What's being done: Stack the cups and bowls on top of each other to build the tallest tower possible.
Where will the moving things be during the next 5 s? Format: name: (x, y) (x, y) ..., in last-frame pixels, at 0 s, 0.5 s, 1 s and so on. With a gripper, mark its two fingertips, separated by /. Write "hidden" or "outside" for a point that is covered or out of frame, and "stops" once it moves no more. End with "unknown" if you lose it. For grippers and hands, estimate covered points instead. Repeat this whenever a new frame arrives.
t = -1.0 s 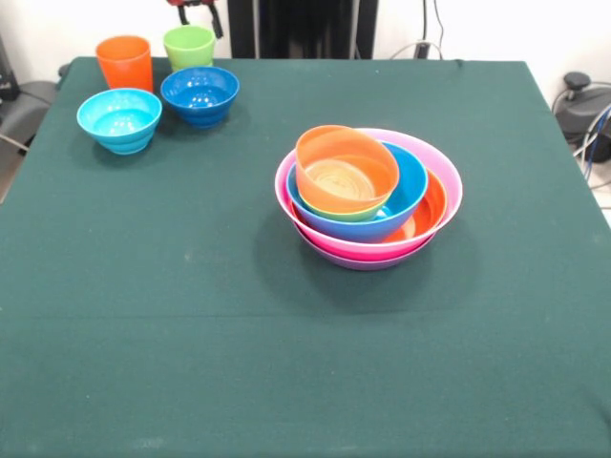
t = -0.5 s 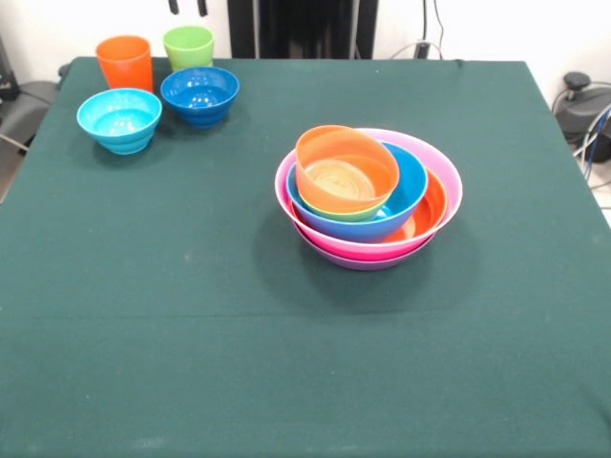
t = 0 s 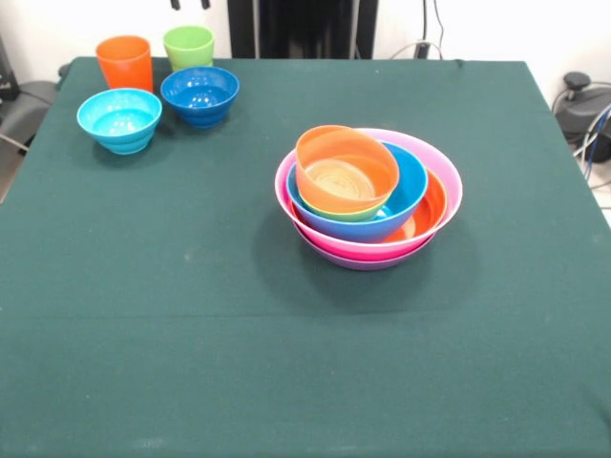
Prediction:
gripper: (205, 9)/(184, 10) (205, 16)/(183, 16) (208, 30)/(186, 31) (205, 48)/(183, 51) (204, 52)/(182, 54) (207, 51)/(185, 55) (194, 66)/(172, 71) (186, 81)/(163, 85) (184, 83)/(161, 87) (183, 71)/(160, 75) (179, 53)/(155, 56)

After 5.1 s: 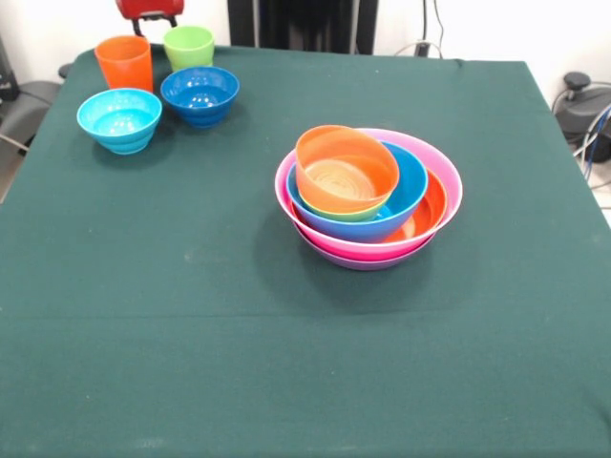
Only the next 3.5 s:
gripper: (178, 53)/(154, 55) (172, 53)/(148, 54) (172, 52)/(148, 53) (170, 39)/(145, 40) (162, 27)/(136, 27) (157, 22)/(131, 23) (147, 18)/(122, 17) (141, 13)/(117, 10)

